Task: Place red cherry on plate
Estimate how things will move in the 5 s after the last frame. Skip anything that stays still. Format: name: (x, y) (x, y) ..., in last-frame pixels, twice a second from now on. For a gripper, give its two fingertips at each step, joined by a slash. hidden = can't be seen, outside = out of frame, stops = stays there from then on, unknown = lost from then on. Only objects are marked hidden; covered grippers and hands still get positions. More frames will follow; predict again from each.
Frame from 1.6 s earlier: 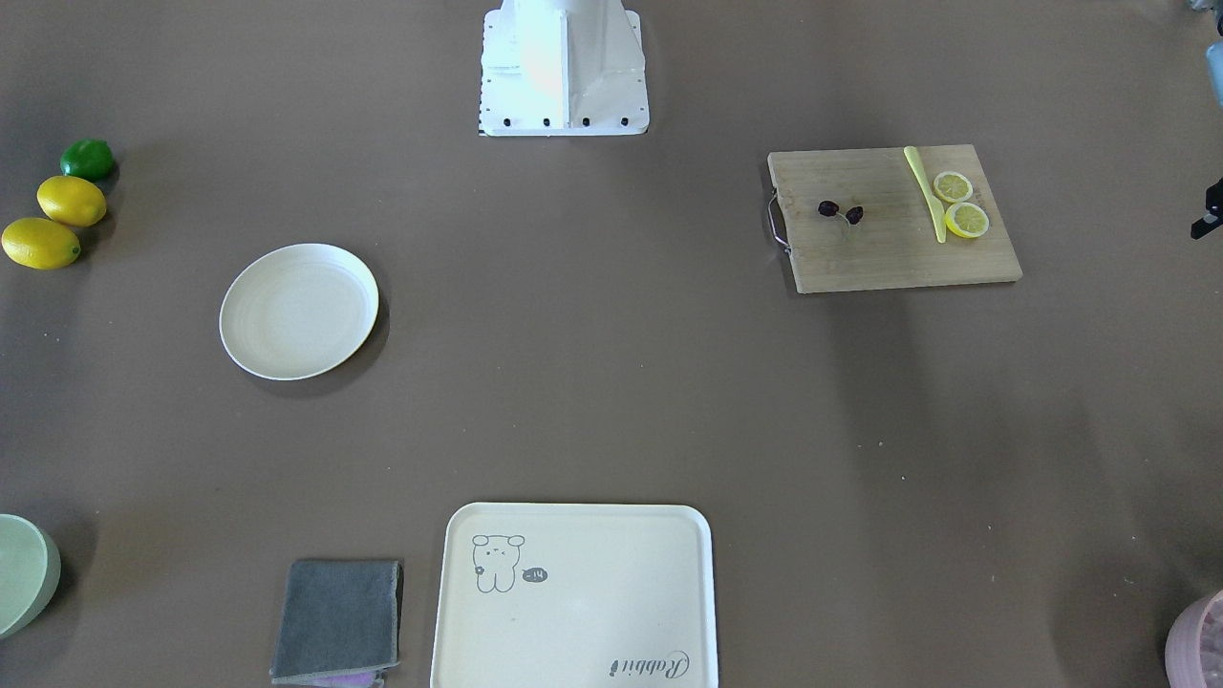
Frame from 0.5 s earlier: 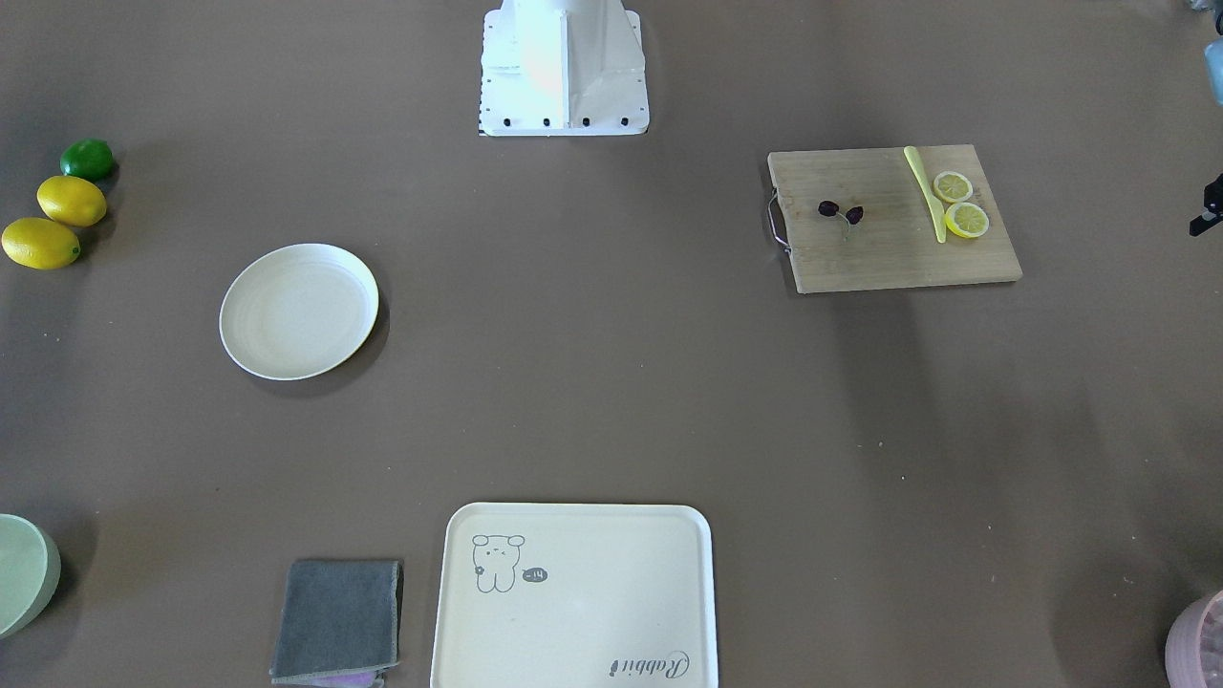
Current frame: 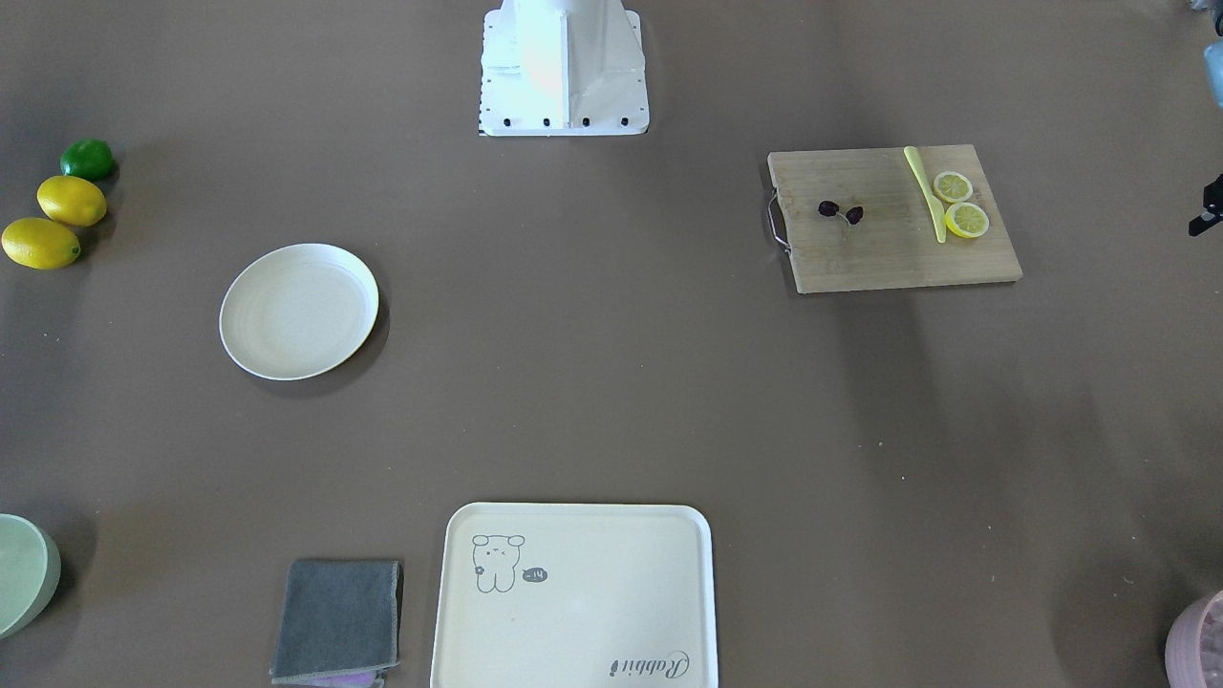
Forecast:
robot's left gripper: outside/(1195, 231) outside/(1191, 234) outside/(1189, 237) outside/(1190, 240) outside/(1190, 243) outside/(1188, 248) outside/(1186, 250) (1163, 273)/(1096, 248) (1067, 266)/(1006, 237) (975, 257)/(919, 230) (918, 237)/(865, 213)
robot's right gripper: outside outside outside outside outside outside outside (79, 302)/outside (193, 300)/(122, 317) (242, 304)/(178, 317) (252, 313)/(223, 319)

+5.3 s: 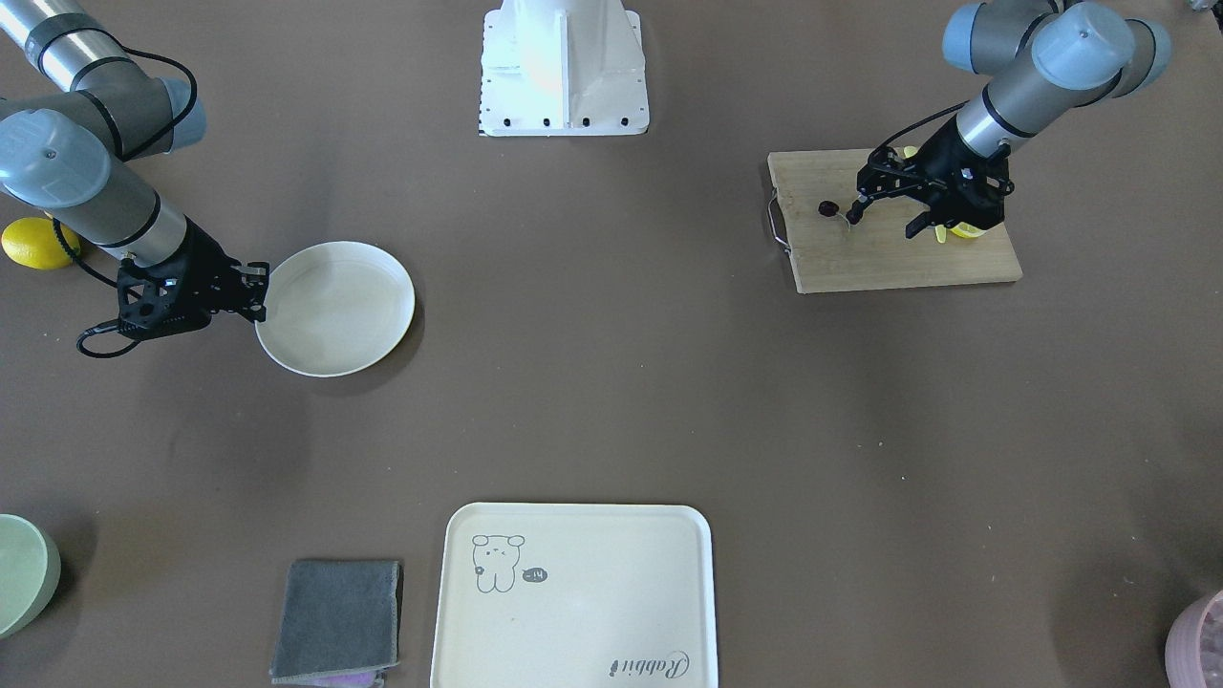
round white plate: (334, 308) (411, 289) (487, 271) (545, 259) stops
dark red cherry: (827, 208) (830, 208) (832, 207) (823, 209) (785, 219) (703, 218) (616, 217) (545, 218) (549, 227) stops
dark red cherry with stem: (854, 214) (853, 214) (851, 214) (840, 215) (802, 218) (720, 217) (633, 215) (563, 216) (572, 226) stops
robot's left gripper: (906, 233)/(857, 212) (880, 224)/(839, 207) (864, 220)/(833, 208) (853, 217)/(845, 213) (809, 221)/(802, 218) (693, 221)/(685, 219) (596, 208)/(589, 206) (568, 219)/(559, 216) (604, 238)/(557, 223) (763, 291)/(701, 269) (990, 292)/(925, 264)
robot's right gripper: (264, 315)/(261, 316) (359, 299)/(357, 300) (439, 273)/(436, 273) (479, 255)/(477, 255) (492, 248)/(474, 251) (417, 257)/(360, 262) (274, 271)/(213, 278) (212, 275)/(149, 282) (176, 281)/(111, 289) (87, 306)/(16, 317) outside

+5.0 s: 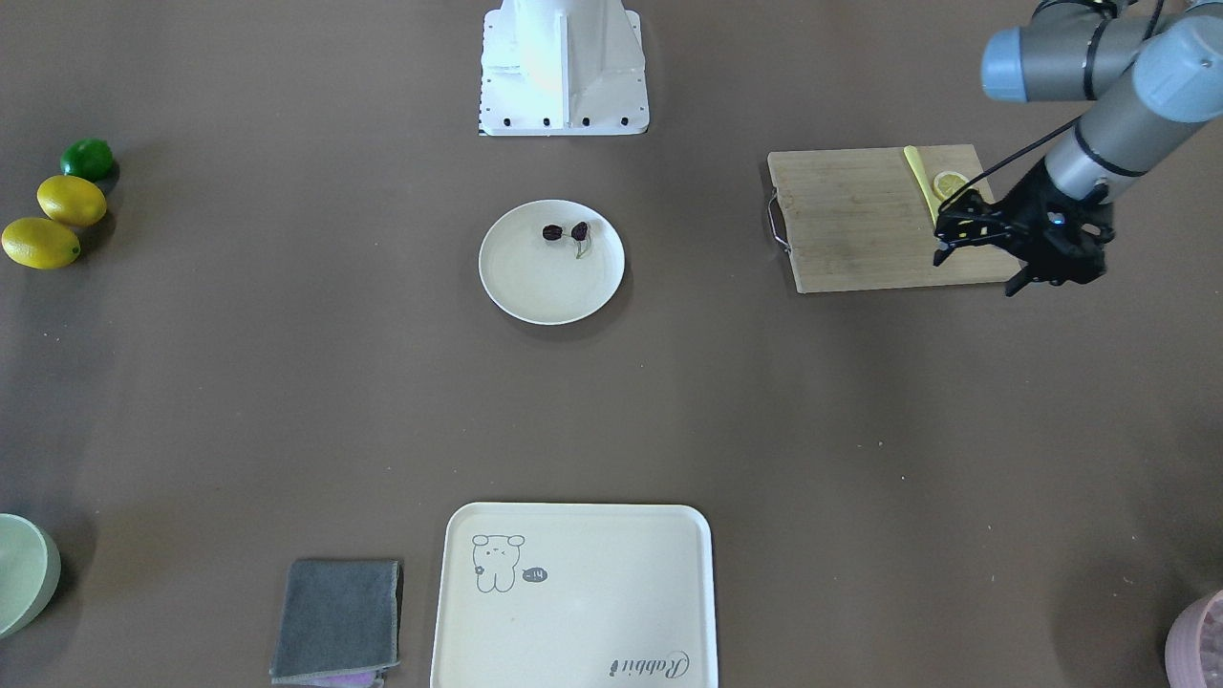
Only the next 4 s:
robot's left gripper: (1008, 290)/(942, 262) (1133, 265)/(1063, 239) (1165, 256)/(1092, 232) stops

